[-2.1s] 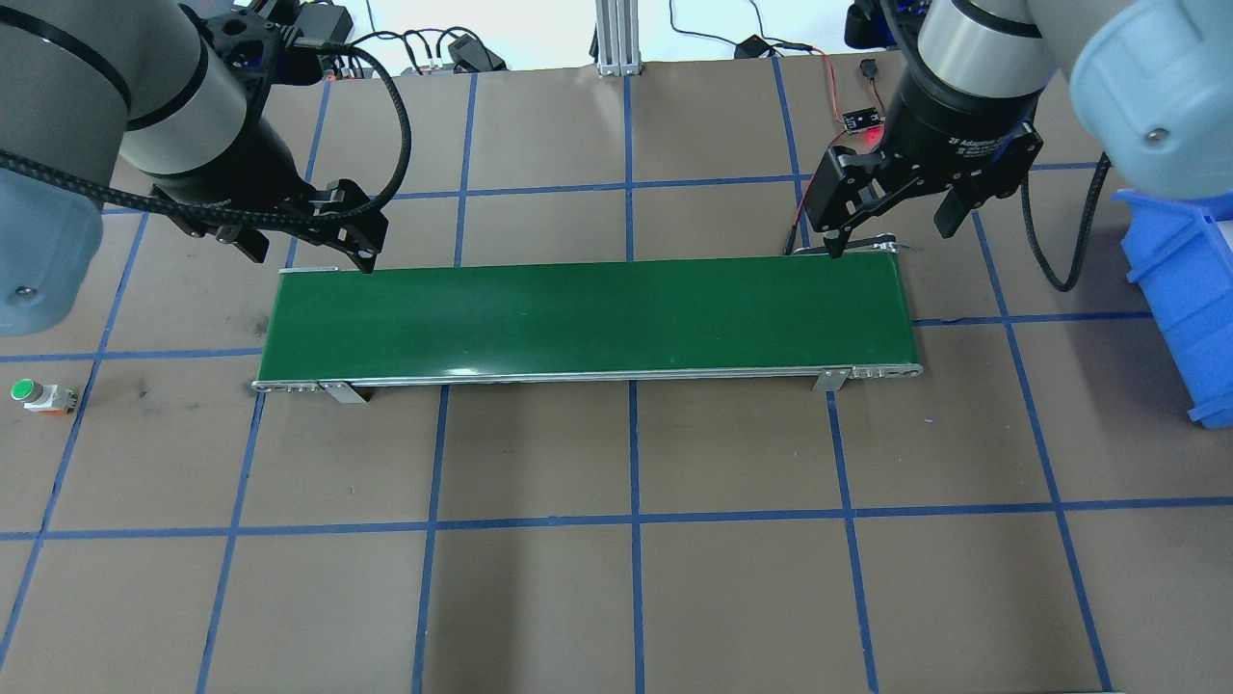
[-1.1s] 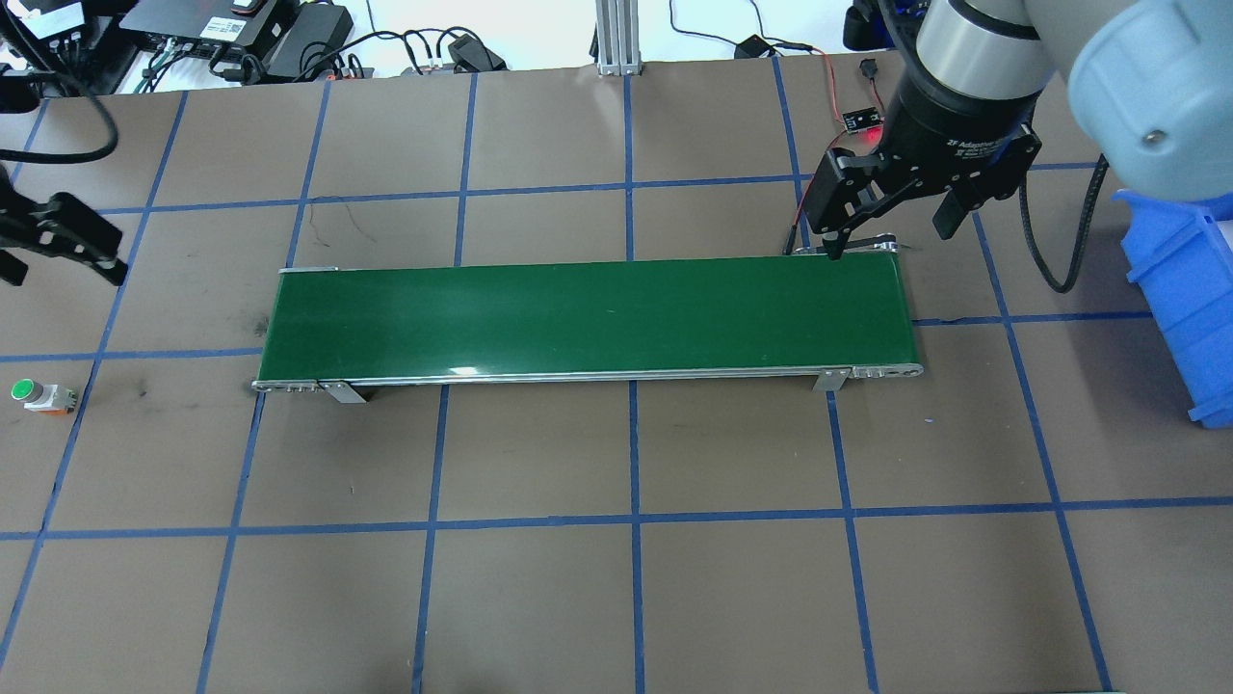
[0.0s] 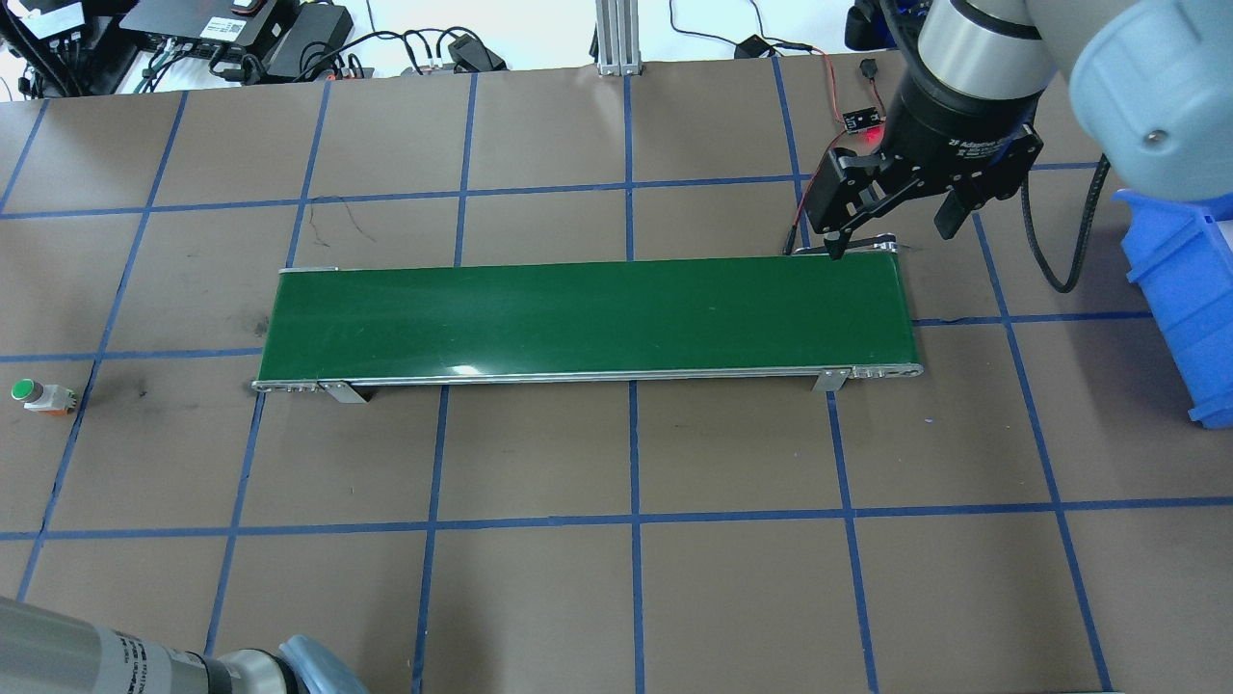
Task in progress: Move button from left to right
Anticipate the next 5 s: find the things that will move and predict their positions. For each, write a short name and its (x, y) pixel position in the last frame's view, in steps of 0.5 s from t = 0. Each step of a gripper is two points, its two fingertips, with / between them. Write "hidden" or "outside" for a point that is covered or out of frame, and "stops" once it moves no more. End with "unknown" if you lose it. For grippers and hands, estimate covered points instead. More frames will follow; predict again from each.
green push button with white and orange body: (44, 395) (44, 395) (44, 395) (44, 395) (22, 381) (41, 303) (185, 262) (255, 268) (282, 287) (292, 307) (315, 310)
robot's left gripper: outside outside/(30, 383) (7, 394)/(63, 396) (51, 405)/(51, 405) (41, 391)/(41, 391) (67, 312)/(67, 312) (222, 262)/(222, 262) (274, 273)/(274, 273) (294, 293)/(294, 293) (272, 306)/(328, 313) (257, 301)/(324, 310)

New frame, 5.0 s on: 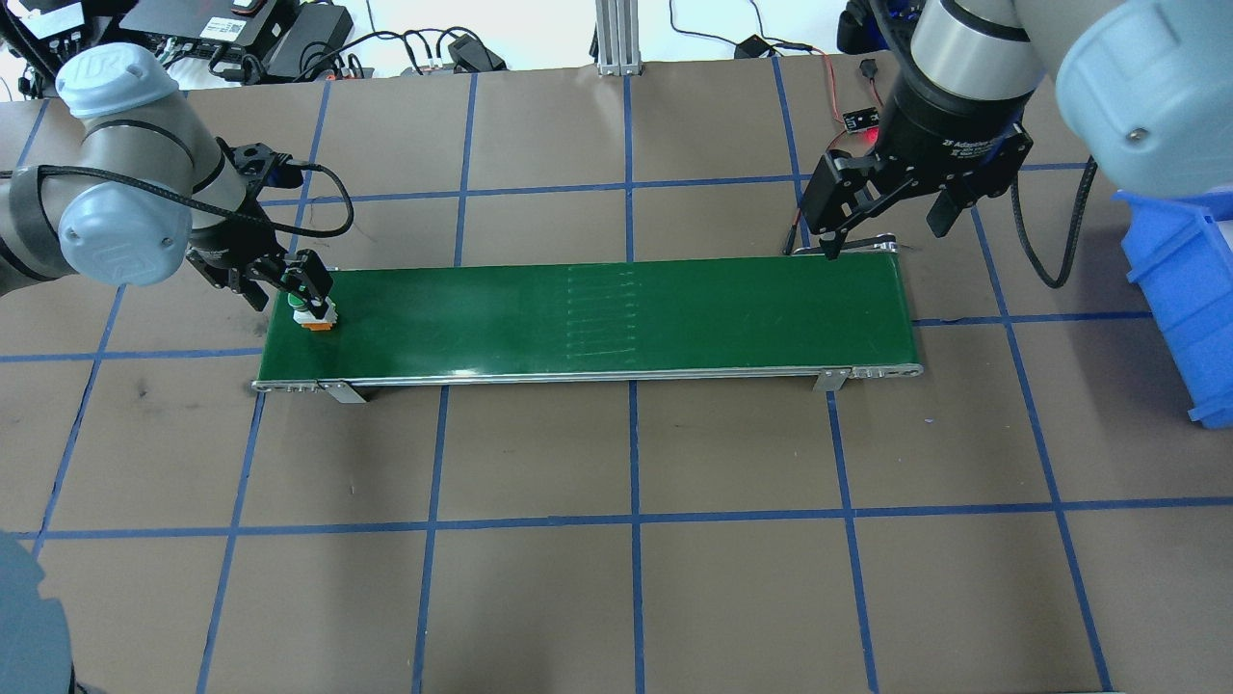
green push button with white and orange body: (312, 310) (353, 309) (397, 307) (438, 306) (479, 304) (522, 303) (568, 301) (613, 301) (660, 299) (705, 296) (781, 261)
robot's left gripper: (259, 302)/(325, 311) (239, 304)/(319, 306) (233, 269)/(325, 273) (236, 261)/(330, 270) (231, 266)/(325, 276) (239, 265)/(333, 273) (242, 262)/(335, 270) (238, 263)/(332, 271) (235, 260)/(329, 268) stops
robot's right gripper: (830, 250)/(931, 230) (828, 250)/(927, 228) (821, 243)/(914, 221) (793, 247)/(879, 237) (739, 254)/(819, 260) (696, 256)/(775, 265) (655, 258)/(731, 272) (624, 281)/(697, 299) (633, 292)/(689, 304) (707, 305)/(709, 305) (754, 275)/(754, 275)

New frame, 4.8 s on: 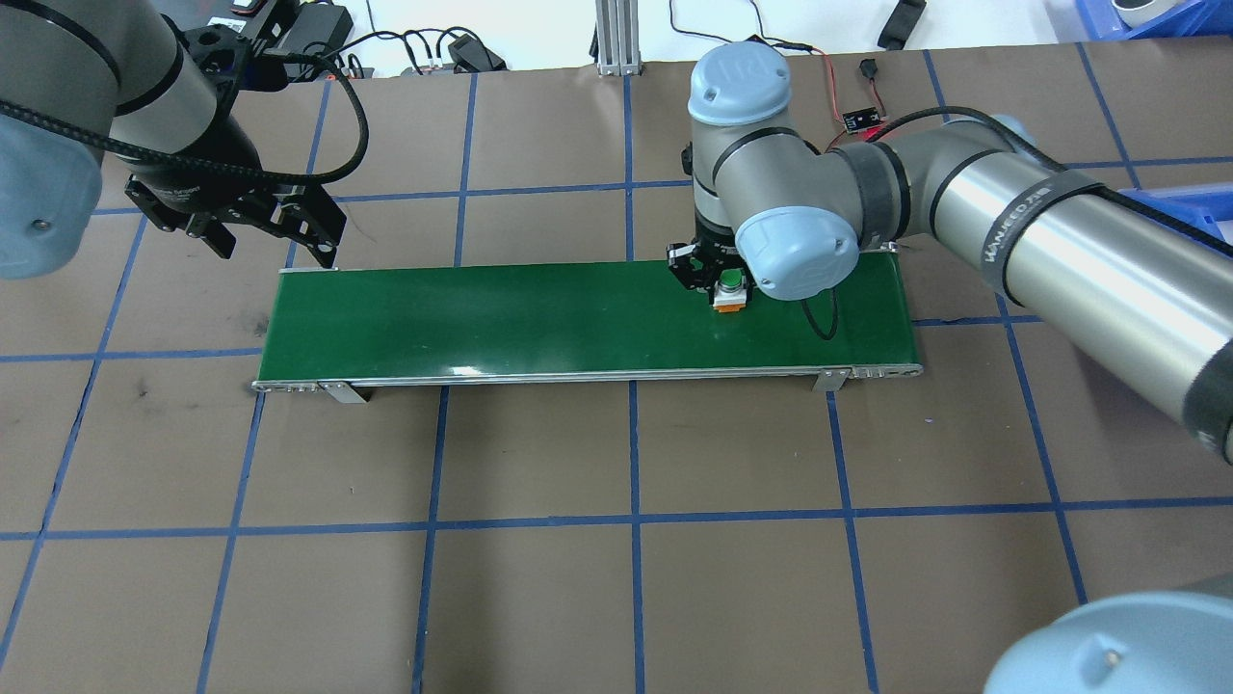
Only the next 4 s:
green push button with white and orange body: (730, 291) (889, 198) (1166, 187) hidden hidden hidden hidden hidden hidden
robot's left gripper: (234, 251)/(328, 260) (232, 248)/(326, 256) (237, 251)/(330, 258) (239, 251)/(333, 258) (256, 265)/(350, 267) (257, 275)/(352, 275) stops
robot's right gripper: (727, 298)/(727, 298) (873, 210)/(873, 210) (1167, 194)/(1167, 194) outside outside outside outside (1133, 228)/(1222, 191) (854, 230)/(967, 216)

